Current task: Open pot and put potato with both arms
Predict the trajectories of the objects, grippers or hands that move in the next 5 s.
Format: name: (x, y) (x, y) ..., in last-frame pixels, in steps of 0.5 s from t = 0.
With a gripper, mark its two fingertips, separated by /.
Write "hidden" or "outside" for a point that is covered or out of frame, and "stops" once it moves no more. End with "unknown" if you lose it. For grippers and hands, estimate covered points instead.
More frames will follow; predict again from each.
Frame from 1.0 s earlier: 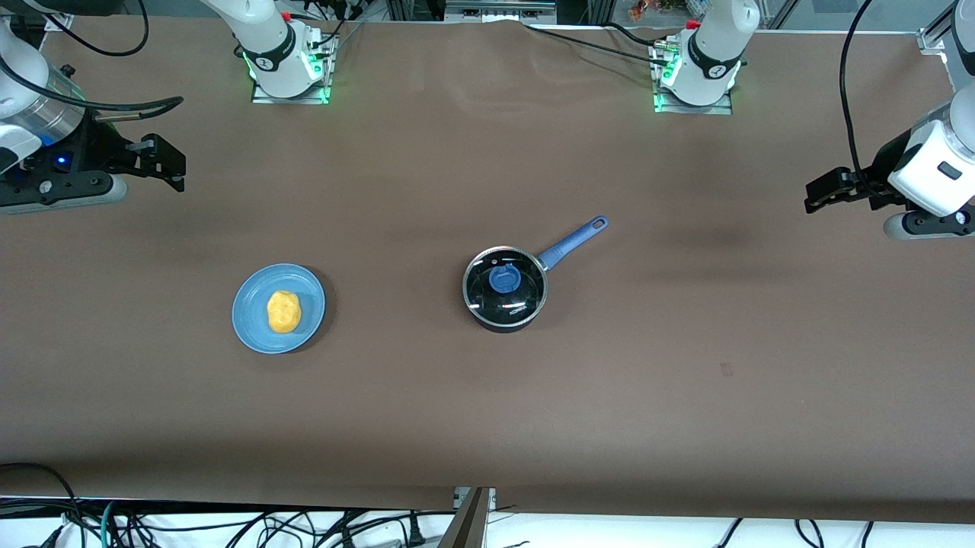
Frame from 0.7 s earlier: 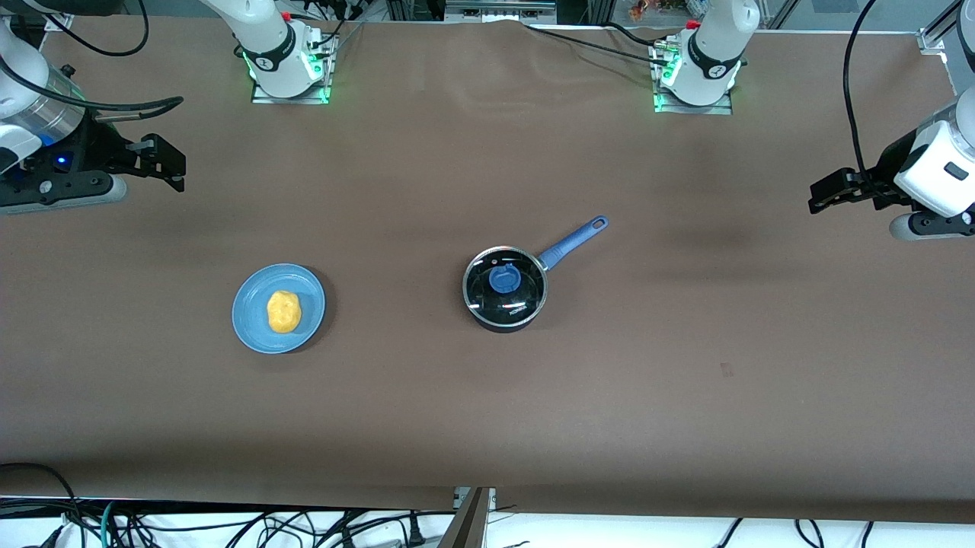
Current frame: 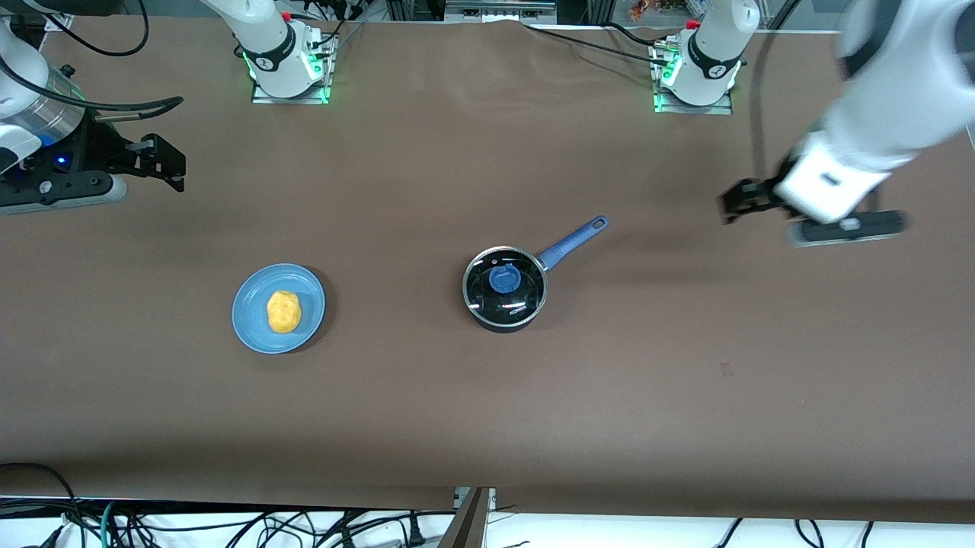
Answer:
yellow potato: (283, 312) (283, 312) (283, 312) (283, 312) (283, 312) (283, 312) (285, 312) (304, 307) (399, 282) (477, 275) (498, 289)
glass lid with blue knob: (504, 286) (504, 286) (504, 286) (504, 286) (504, 286) (504, 286) (506, 288) (538, 300) (640, 319) (729, 318) (767, 312)
robot's left gripper: (722, 220)/(779, 214) (597, 256)/(646, 250) (518, 274)/(564, 267) (491, 291)/(535, 282) (485, 287)/(527, 278) (488, 285)/(521, 276) (489, 285)/(518, 277) (514, 297)/(546, 290) (633, 316)/(667, 314) (726, 313)/(758, 319) (754, 298)/(784, 304)
robot's right gripper: (112, 194)/(178, 186) (112, 194)/(178, 186) (112, 195)/(178, 187) (163, 241)/(220, 233) (226, 297)/(273, 287) (264, 318)/(306, 308) (273, 315)/(305, 307) (282, 314)/(309, 307) (391, 280)/(420, 281) (467, 264)/(496, 268) (443, 275)/(486, 284)

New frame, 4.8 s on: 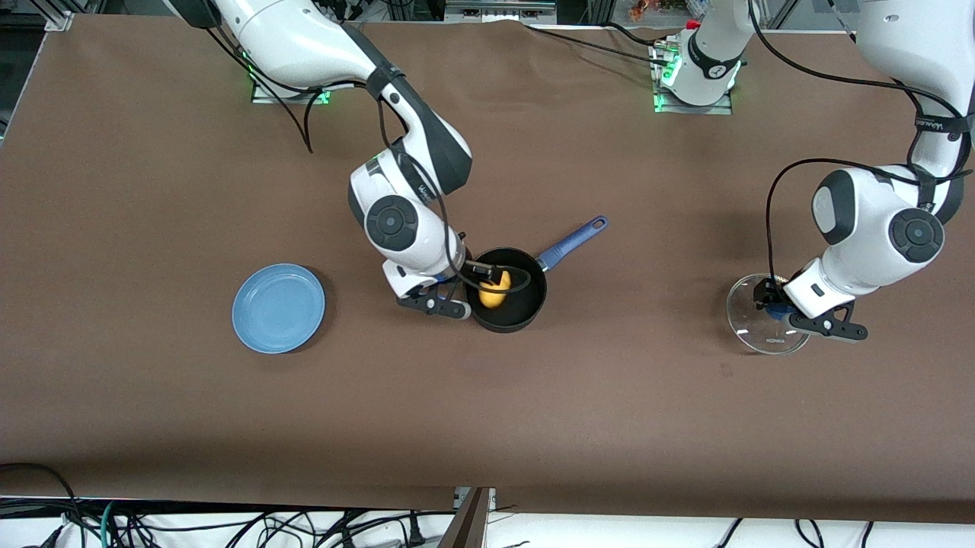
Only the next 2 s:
yellow potato: (494, 288) (506, 290) (519, 292) stops
robot's left gripper: (759, 304)/(790, 310) (747, 293)/(776, 298) (750, 297)/(787, 303) (795, 291)/(844, 299) (859, 251)/(919, 256)
robot's right gripper: (453, 272)/(491, 280) (396, 292)/(441, 301) (223, 267)/(274, 275) (154, 196)/(210, 201) (163, 198)/(221, 200)

